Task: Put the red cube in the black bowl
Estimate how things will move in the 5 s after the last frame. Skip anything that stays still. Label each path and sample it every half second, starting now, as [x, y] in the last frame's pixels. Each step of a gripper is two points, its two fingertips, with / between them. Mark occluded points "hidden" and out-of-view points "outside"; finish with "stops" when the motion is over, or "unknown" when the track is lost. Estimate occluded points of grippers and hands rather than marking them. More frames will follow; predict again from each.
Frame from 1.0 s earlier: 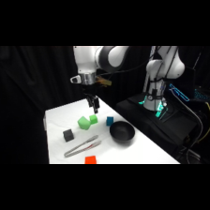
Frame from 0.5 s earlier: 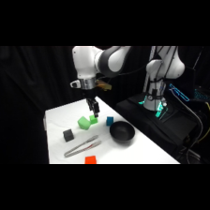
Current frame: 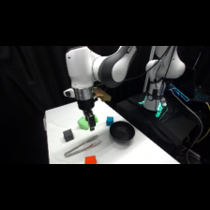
red cube: [91, 162] [91, 162] [91, 162] [91, 162] [91, 162] [90, 163] [90, 164] [89, 160] [94, 149] [101, 135] [109, 125]
robot gripper: [92, 130]/[87, 120] [88, 148]/[83, 136] [85, 165]/[81, 152] [88, 170]/[84, 155] [92, 174]/[88, 159] [93, 171]/[90, 162] [92, 170]/[90, 163] [92, 166]/[89, 160] [97, 154]/[95, 148] [105, 140]/[102, 134] [113, 129]/[109, 124]

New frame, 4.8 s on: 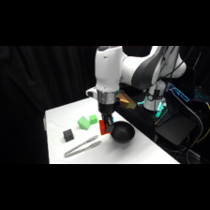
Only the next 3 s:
red cube: [105, 127] [114, 122] [118, 121] [120, 126] [122, 130] stops
robot gripper: [109, 132]/[106, 126] [117, 125]/[114, 120] [122, 124]/[119, 120] [125, 127]/[120, 122] [127, 130]/[121, 124] [127, 130]/[119, 122] [126, 123]/[118, 116]

